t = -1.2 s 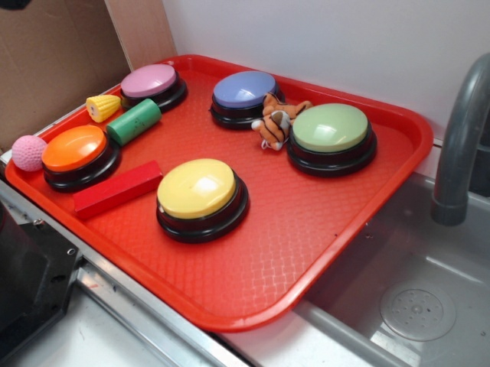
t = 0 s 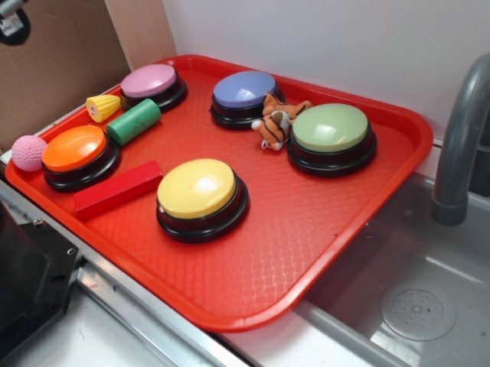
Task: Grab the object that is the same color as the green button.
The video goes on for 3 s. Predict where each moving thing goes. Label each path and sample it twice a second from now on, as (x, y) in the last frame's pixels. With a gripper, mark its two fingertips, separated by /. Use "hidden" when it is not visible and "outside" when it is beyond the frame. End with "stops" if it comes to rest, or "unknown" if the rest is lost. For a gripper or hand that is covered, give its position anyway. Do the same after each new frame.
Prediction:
robot's right gripper: outside/(21, 40) (21, 51)/(57, 63) (62, 89)/(104, 101) (93, 110)/(133, 121) (117, 117)/(154, 128) (119, 127)/(149, 136) (115, 124)/(144, 132)

